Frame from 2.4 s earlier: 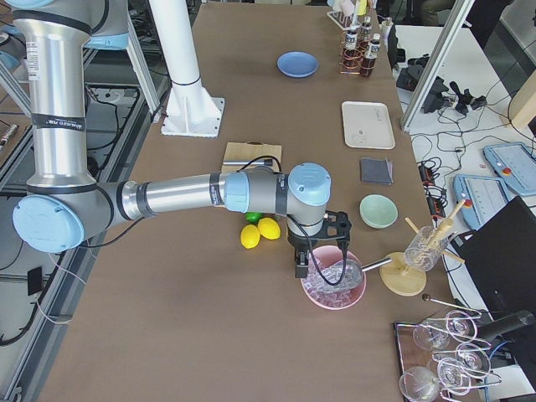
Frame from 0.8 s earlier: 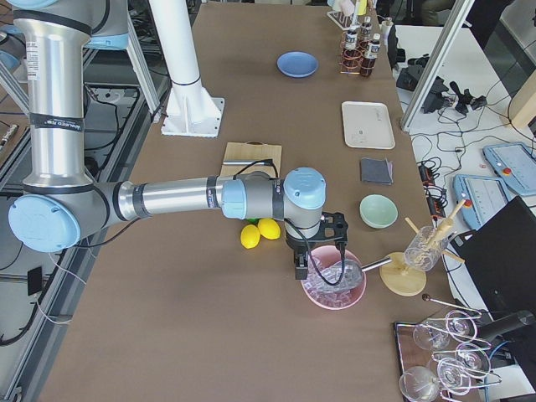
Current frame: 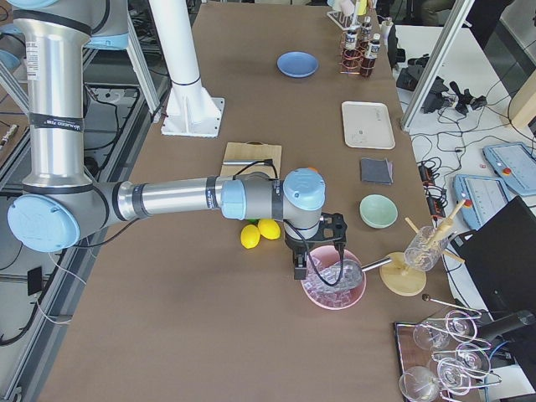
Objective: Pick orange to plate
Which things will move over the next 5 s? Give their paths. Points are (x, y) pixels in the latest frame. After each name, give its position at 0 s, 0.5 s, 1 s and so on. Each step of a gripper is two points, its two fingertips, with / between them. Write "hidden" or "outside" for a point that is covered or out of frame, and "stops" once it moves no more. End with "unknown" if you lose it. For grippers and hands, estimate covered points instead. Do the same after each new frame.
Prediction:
blue plate: (297, 64) (297, 64) (297, 64) (297, 64) (297, 64) (297, 64) (297, 64) (296, 65) (295, 66) (299, 64) (308, 60)
robot's left gripper: outside outside outside outside outside (313, 9)/(307, 16) (307, 35)/(303, 40) (302, 55)/(298, 59) (301, 59)/(298, 61) (302, 58)/(302, 58) (314, 47)/(314, 47)
robot's right gripper: (298, 245)/(299, 274) (298, 244)/(299, 274) (298, 244)/(299, 274) (299, 244)/(300, 273) (301, 242)/(301, 271) (303, 237)/(302, 267) (303, 233)/(303, 262) (304, 232)/(304, 261) (304, 231)/(304, 260) (305, 231)/(305, 260) (312, 213)/(312, 241)

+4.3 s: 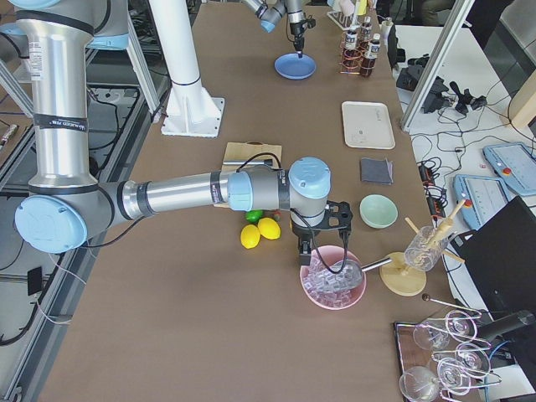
blue plate: (295, 66) (304, 62) (313, 59) (304, 85) (296, 101) (294, 107) (292, 112) (290, 115) (288, 119) stops
robot's left gripper: (300, 60)/(299, 61) (310, 51)/(309, 51) (315, 53)/(314, 53) (306, 75)/(306, 76) (298, 91)/(298, 92) (293, 101)/(293, 101) (294, 102)/(294, 102) (293, 105)/(293, 105) (289, 108)/(289, 109) (289, 106)/(289, 109) (291, 102)/(291, 107)
robot's right gripper: (305, 231)/(304, 260) (310, 223)/(310, 252) (316, 196)/(315, 221) (325, 163)/(324, 184) (328, 156)/(327, 175) (321, 155)/(319, 173) (312, 156)/(310, 173) (310, 164)/(308, 180) (310, 165)/(308, 181) (310, 166)/(308, 182) (312, 170)/(311, 186)

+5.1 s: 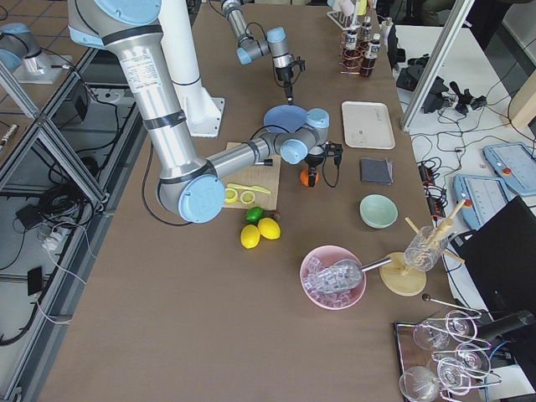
orange: (309, 177) (307, 162) (302, 146) (291, 126) (289, 123) (288, 120) (288, 120) (289, 119) (290, 119) hidden hidden
robot's left gripper: (292, 101)/(291, 106) (298, 97)/(297, 102) (313, 82)/(309, 89) (324, 60)/(318, 68) (325, 53)/(320, 61) (325, 47)/(321, 55) (326, 46)/(321, 54) (325, 46)/(321, 55) (322, 42)/(318, 50) (322, 18)/(317, 26) (320, 0)/(315, 8)
robot's right gripper: (312, 170)/(311, 186) (312, 162)/(311, 176) (305, 140)/(305, 153) (294, 121)/(293, 133) (291, 111)/(290, 122) (290, 115)/(289, 125) (290, 114)/(289, 124) (295, 107)/(293, 120) (299, 125)/(298, 140) (295, 169)/(297, 186) (292, 211)/(296, 235)

